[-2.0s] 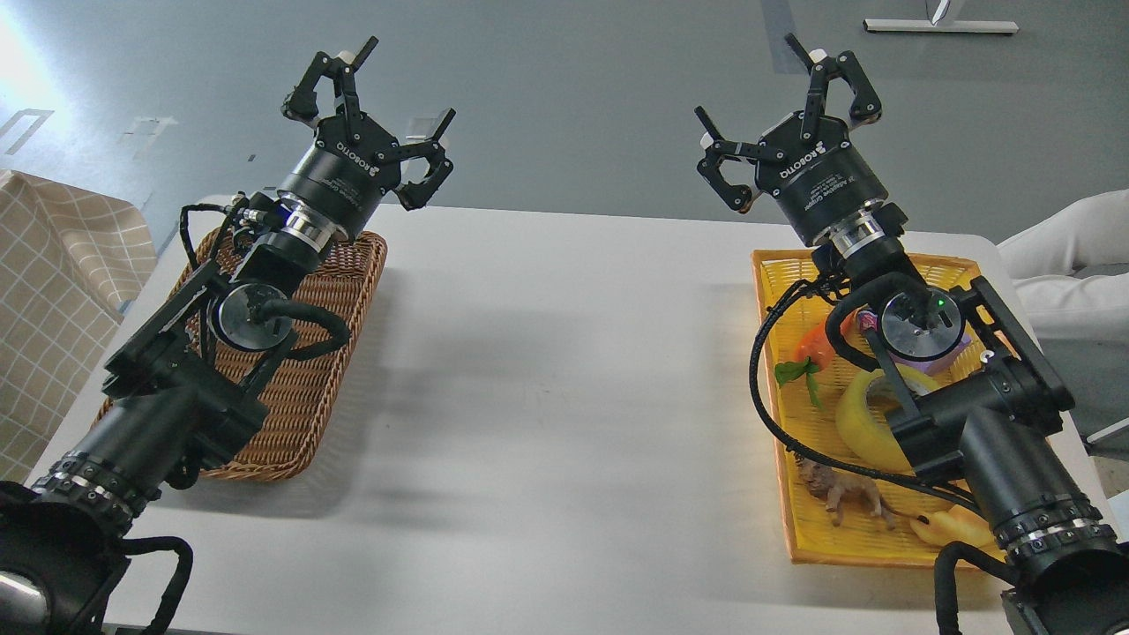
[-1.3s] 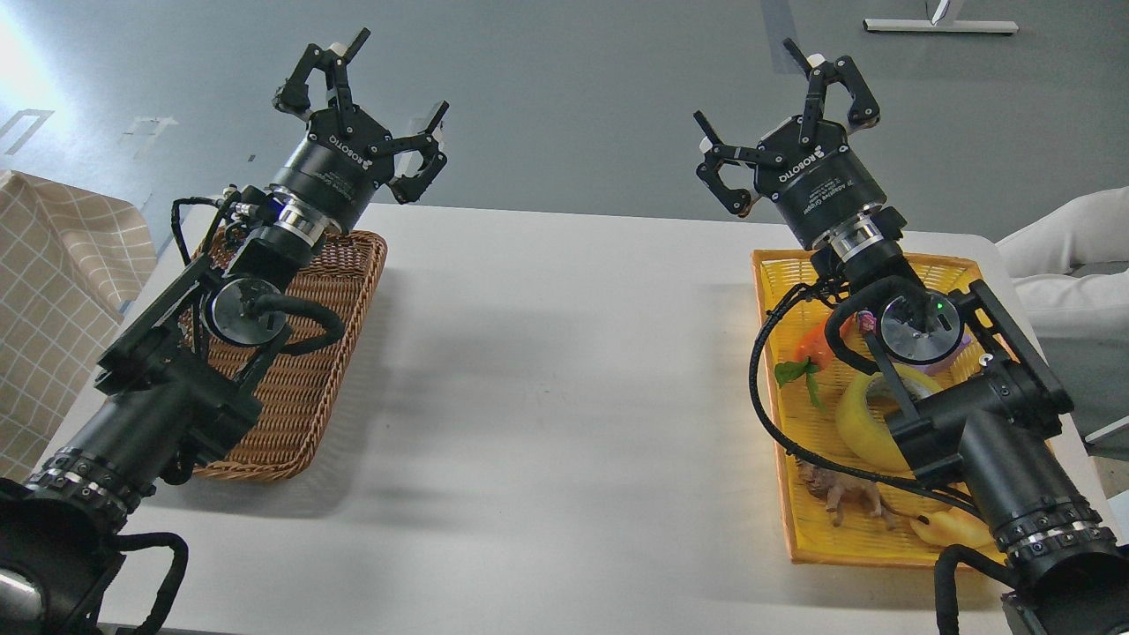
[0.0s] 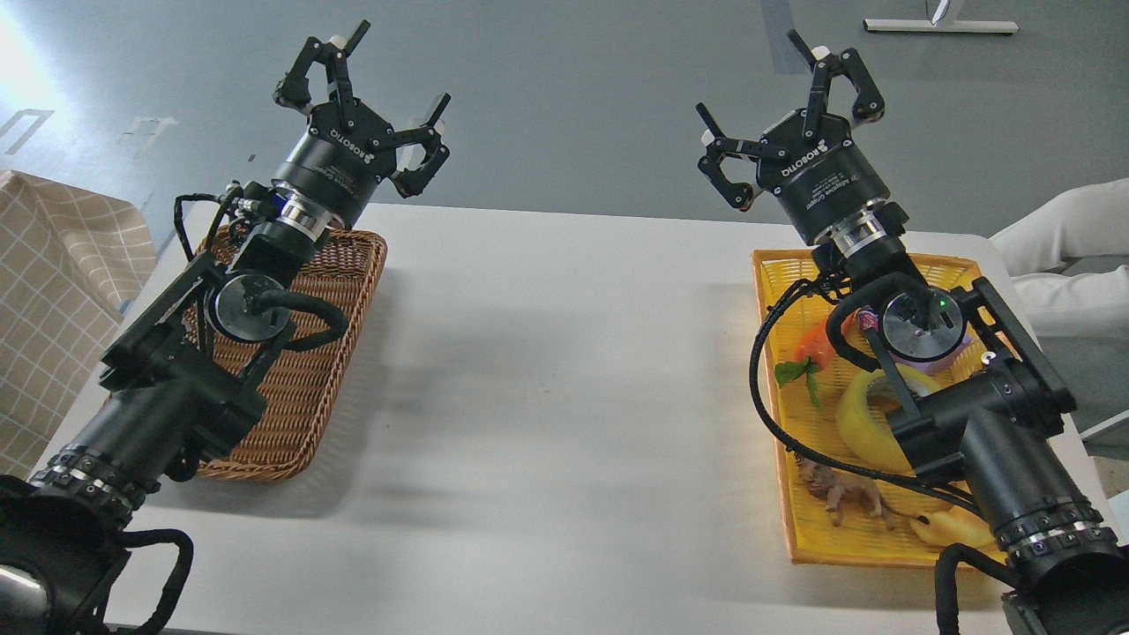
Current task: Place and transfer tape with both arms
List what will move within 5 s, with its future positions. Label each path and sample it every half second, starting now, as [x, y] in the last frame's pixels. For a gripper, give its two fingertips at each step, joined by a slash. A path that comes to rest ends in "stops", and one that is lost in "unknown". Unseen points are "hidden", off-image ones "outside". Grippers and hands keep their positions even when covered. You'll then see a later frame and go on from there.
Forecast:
robot's right gripper: [792, 35]/[707, 99] [792, 35]/[707, 100] [791, 39]/[707, 103] [791, 40]/[707, 104] [791, 40]/[707, 104] [791, 40]/[707, 104] [791, 40]/[707, 104] [791, 32]/[709, 100] [732, 84]/[689, 171] [743, 132]/[751, 204] [819, 147]/[854, 196]

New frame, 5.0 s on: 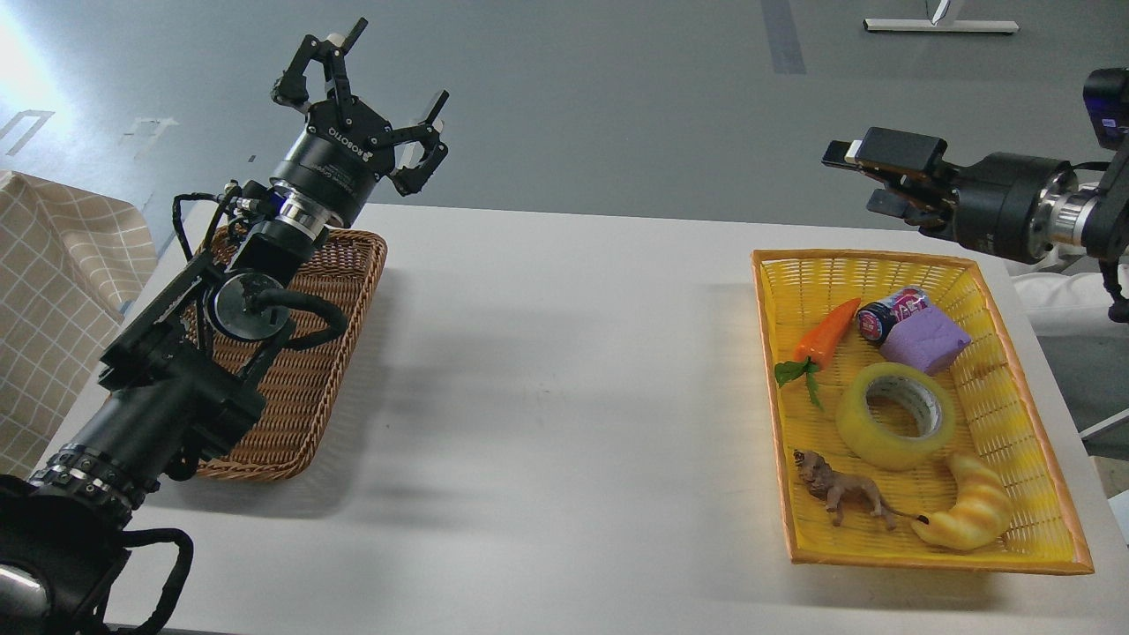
yellow tape roll: [894, 415] [894, 415] [894, 415] [894, 415] [894, 415] [894, 415] [894, 415] [894, 415] [893, 415] [886, 419] [882, 382]
robot's right gripper: [829, 153]/[867, 198] [885, 217]/[941, 246] [900, 294]/[971, 296] [921, 360]/[990, 354] [923, 389]/[990, 380] [906, 395]/[971, 385] [899, 405]/[960, 396] [892, 405]/[949, 398] [892, 409]/[944, 403] [911, 414]/[918, 413] [919, 384]/[919, 384]

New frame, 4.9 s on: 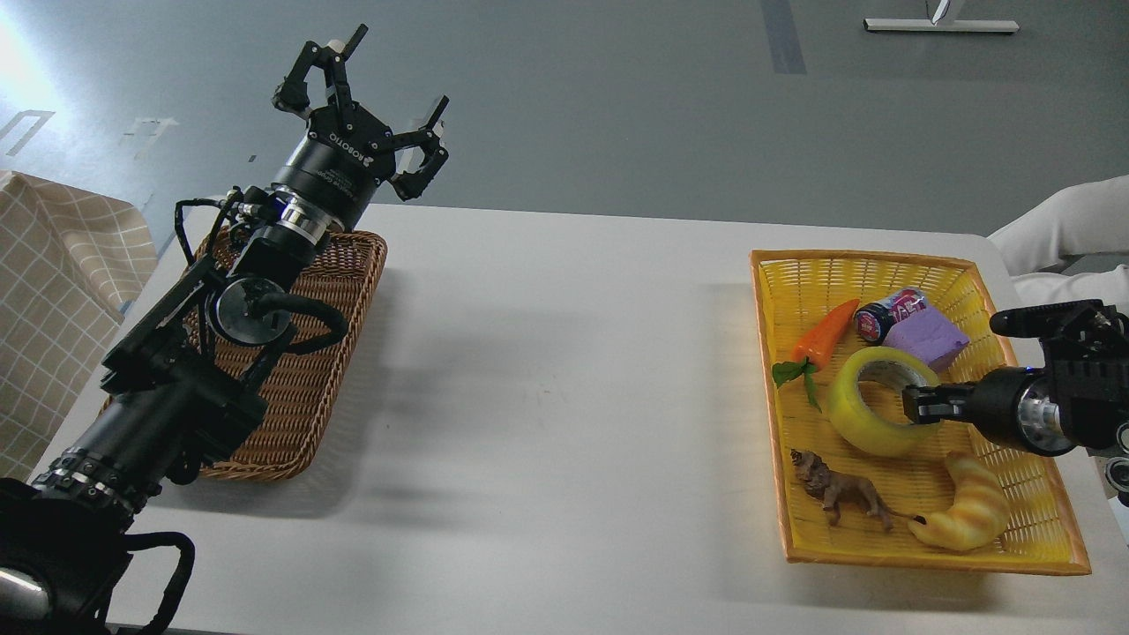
yellow tape roll: [886, 400] [867, 292] [751, 228] [661, 233] [603, 286] [563, 328] [564, 342] [572, 345] [575, 350] [577, 361] [580, 370]
robot's left gripper: [360, 32]/[436, 95] [360, 34]/[436, 97] [367, 25]/[444, 89] [370, 22]/[447, 86] [372, 20]/[449, 85] [376, 20]/[453, 84] [378, 16]/[456, 80] stops
robot's right gripper: [913, 397]/[913, 397] [900, 290]/[900, 290] [772, 212]/[772, 212] [686, 216]/[686, 216] [627, 275]/[627, 275] [590, 318]/[590, 318] [591, 329]/[591, 329] [601, 331]/[601, 331] [598, 336]/[598, 336] [599, 354]/[605, 351] [587, 360]/[618, 345]

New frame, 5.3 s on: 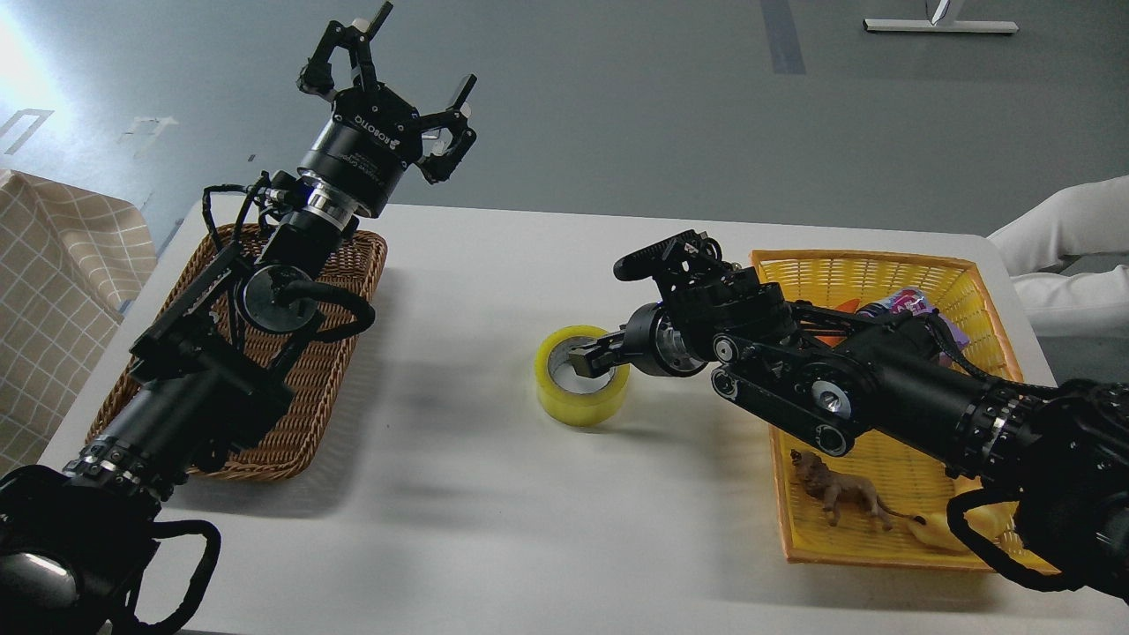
robot's left gripper: [386, 9]/[463, 74] [397, 17]/[472, 82] [390, 23]/[464, 88] [387, 18]/[462, 84] [386, 19]/[460, 84] [387, 23]/[462, 88] [388, 25]/[462, 91] [396, 26]/[470, 92] [396, 27]/[469, 94] [394, 25]/[462, 96] [512, 36]/[529, 110]
robot's right gripper: [573, 361]/[629, 337] [498, 314]/[563, 294] [579, 187]/[638, 198] [710, 103]/[722, 167] [930, 24]/[862, 101] [991, 16]/[886, 83] [1012, 10]/[895, 66] outside/[922, 45] [1040, 1]/[917, 53] [1034, 9]/[912, 60] [988, 51]/[878, 102]

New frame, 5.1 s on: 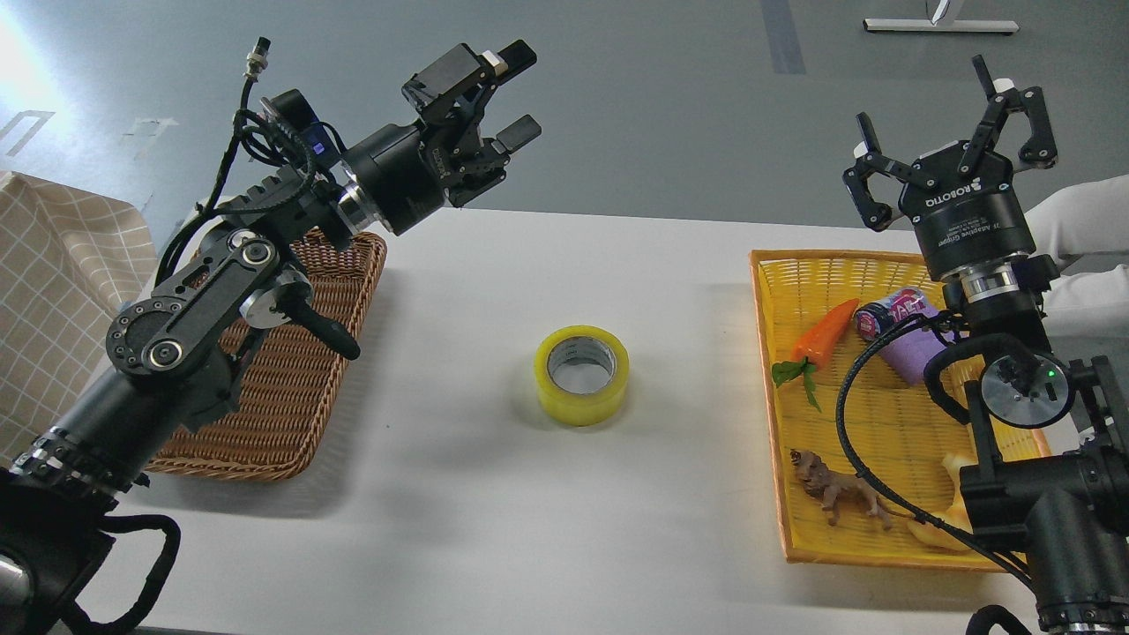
yellow tape roll: [582, 374] [582, 374] [582, 374] [582, 374] [582, 374] [582, 374] [581, 374] [579, 374] [577, 374] [591, 377] [586, 293]
robot's left gripper: [523, 46]/[533, 116] [530, 74]/[521, 126] [588, 172]/[547, 184] [587, 283]/[534, 244] [585, 318]/[533, 275] [586, 345]/[538, 306] [576, 349]/[533, 315] [571, 354]/[533, 326] [558, 353]/[545, 342] [570, 350]/[570, 350] [568, 259]/[568, 259]
robot's right gripper: [981, 57]/[873, 107] [978, 74]/[872, 123] [976, 79]/[871, 127] [977, 82]/[872, 130] [974, 97]/[872, 143] stops

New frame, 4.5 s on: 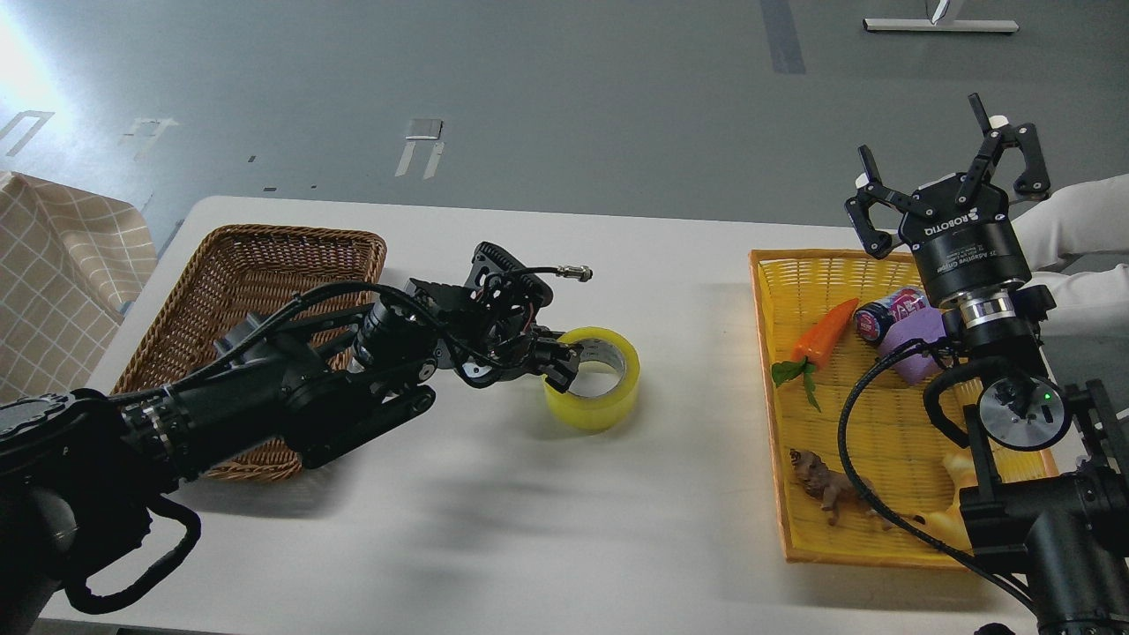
yellow tape roll: [593, 377] [586, 284] [449, 214] [326, 244] [271, 301] [260, 334] [250, 350] stops
robot's left gripper: [572, 348]/[572, 348] [559, 249]/[559, 249] [417, 184]/[417, 184] [276, 194]/[276, 194] [245, 290]/[245, 290] [238, 316]/[238, 316] [221, 330]/[221, 330] [216, 330]/[216, 330] [228, 334]/[203, 326] [249, 330]/[207, 317] [276, 225]/[228, 225]

